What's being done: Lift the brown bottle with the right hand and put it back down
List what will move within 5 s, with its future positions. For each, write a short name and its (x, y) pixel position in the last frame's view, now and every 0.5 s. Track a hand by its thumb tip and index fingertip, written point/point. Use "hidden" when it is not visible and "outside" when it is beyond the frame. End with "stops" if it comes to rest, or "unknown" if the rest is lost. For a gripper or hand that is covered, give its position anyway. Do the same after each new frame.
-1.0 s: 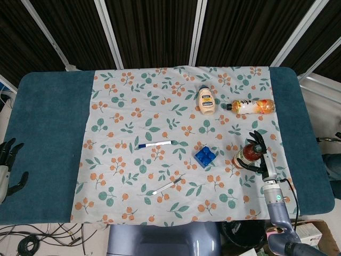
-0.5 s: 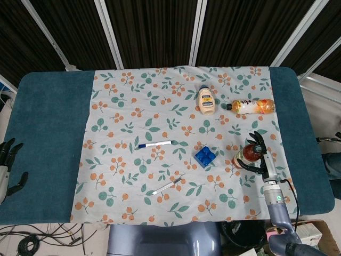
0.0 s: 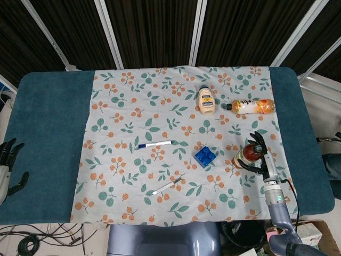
brown tea bottle: (247, 156) (247, 157) (246, 150) (242, 135) (235, 122) (226, 142) (235, 145) (226, 135) (228, 126) (229, 132) (253, 126)
right robot hand: (238, 159)/(255, 132) (240, 157)/(248, 135) (238, 150)/(240, 138) (235, 135)/(233, 125) (234, 118)/(226, 107) (221, 143)/(216, 131) (229, 157)/(221, 134) (214, 143)/(212, 126) (223, 127)/(216, 114) (221, 134)/(216, 122) (244, 141)/(235, 117)

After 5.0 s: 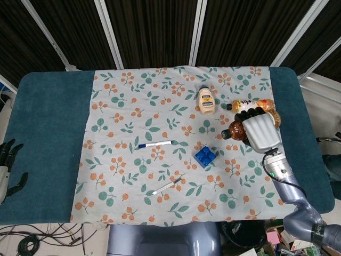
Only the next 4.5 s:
brown tea bottle: (253, 126) (236, 131) (233, 130) (238, 138) (246, 145) (246, 147) (237, 148) (234, 152) (234, 157) (235, 157)
right robot hand: (244, 141)/(235, 117) (228, 142)/(225, 121) (227, 131)/(221, 119) (229, 142)/(226, 129) (235, 151)/(235, 139) (235, 149)/(236, 139) (228, 150)/(229, 139) (225, 153)/(226, 140) (223, 159)/(232, 127) (245, 157)/(255, 121)

